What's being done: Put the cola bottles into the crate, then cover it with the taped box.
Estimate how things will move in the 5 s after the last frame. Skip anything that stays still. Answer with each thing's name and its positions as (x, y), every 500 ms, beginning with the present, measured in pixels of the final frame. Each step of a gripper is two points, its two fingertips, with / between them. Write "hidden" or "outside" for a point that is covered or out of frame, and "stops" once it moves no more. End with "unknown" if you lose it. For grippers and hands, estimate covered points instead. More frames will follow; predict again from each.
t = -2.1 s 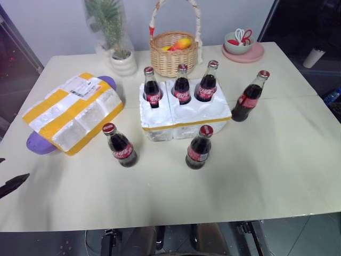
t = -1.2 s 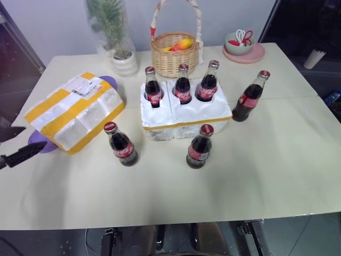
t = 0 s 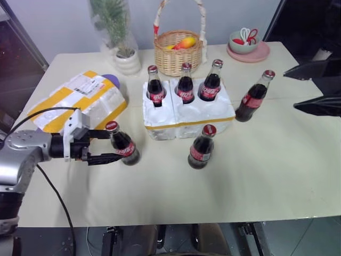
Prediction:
glass cola bottle: (123, 147) (129, 124) (137, 95) (147, 77) (156, 95) (160, 102) (163, 107) stops
glass cola bottle: (202, 148) (202, 148) (202, 148) (202, 148) (202, 148) (202, 148) (202, 148) (202, 148) (204, 147) (210, 128) (220, 82)
left gripper: (121, 135)/(125, 156) (132, 118)/(136, 137) (142, 94)/(148, 111) (152, 78)/(158, 95) (159, 93)/(165, 111) (160, 96)/(164, 113) (150, 101)/(149, 124) (146, 116)/(136, 143) (155, 119)/(145, 147) (157, 118)/(148, 146) (156, 115)/(149, 142)
right gripper: (283, 75)/(293, 106) (280, 79)/(288, 109) (276, 84)/(281, 113) (272, 89)/(275, 116) (272, 92)/(272, 118) (269, 96)/(265, 122) (260, 116)/(253, 141) (239, 135)/(231, 159) (215, 137)/(204, 156) (208, 122)/(197, 138) (214, 81)/(202, 93)

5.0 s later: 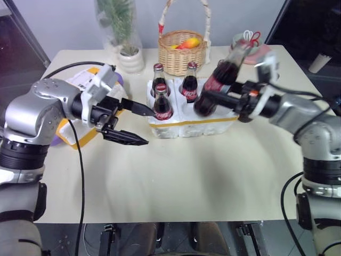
glass cola bottle: (220, 82) (199, 83) (191, 99) (193, 105) stops
glass cola bottle: (254, 99) (254, 99) (254, 99) (254, 99) (254, 99) (254, 99) (254, 99) (254, 98) (251, 96) (237, 91) (223, 87)
left gripper: (156, 115)/(149, 142) (155, 113)/(149, 141) (155, 113)/(150, 141) (155, 113)/(149, 140) (153, 111)/(149, 138) (152, 109)/(149, 135) (152, 106)/(149, 133) (152, 105)/(149, 132) (152, 104)/(149, 130) (150, 98)/(150, 124) (149, 93)/(151, 118)
right gripper: (214, 81)/(202, 93) (195, 79)/(184, 92) (189, 94)/(178, 108) (231, 101)/(215, 114) (276, 103)/(257, 111) (281, 101)/(260, 105) (265, 98)/(246, 103) (255, 94)/(236, 98) (250, 91)/(235, 96) (232, 87)/(218, 96) (215, 83)/(201, 95)

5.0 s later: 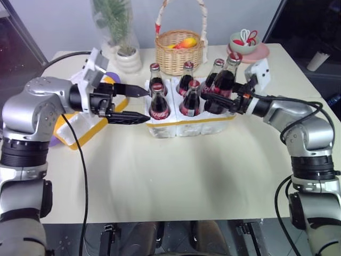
glass cola bottle: (223, 87) (222, 96) (219, 99) (221, 103) stops
white foam box with yellow tape: (79, 110) (79, 110) (79, 110) (79, 110) (79, 110) (79, 110) (82, 108) (85, 104) (85, 103) (81, 95) (105, 83)
left gripper: (149, 93)/(151, 118) (145, 90)/(147, 116) (137, 91)/(141, 116) (118, 95)/(126, 118) (47, 116)/(64, 137) (4, 144)/(27, 158) (27, 129)/(51, 147) (36, 122)/(58, 137) (45, 121)/(59, 131) (41, 114)/(49, 120) (60, 96)/(67, 102)
right gripper: (215, 83)/(201, 95) (217, 93)/(206, 104) (231, 86)/(218, 97) (273, 67)/(258, 81) (276, 86)/(266, 104) (269, 91)/(262, 110) (274, 92)/(270, 114) (277, 91)/(273, 113) (277, 88)/(272, 111) (278, 89)/(271, 112) (281, 90)/(272, 111)

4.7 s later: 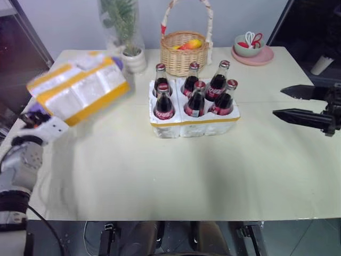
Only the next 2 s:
white foam box with yellow tape: (78, 89) (123, 78) (169, 68) (196, 70) (195, 86)
left gripper: (36, 109)/(45, 115) (75, 88)/(81, 94) (114, 67)/(118, 74) (128, 56)/(132, 72) (84, 63)/(97, 92)
right gripper: (280, 91)/(272, 112) (281, 89)/(271, 110) (281, 87)/(271, 107) (280, 89)/(269, 108) (278, 98)/(267, 116)

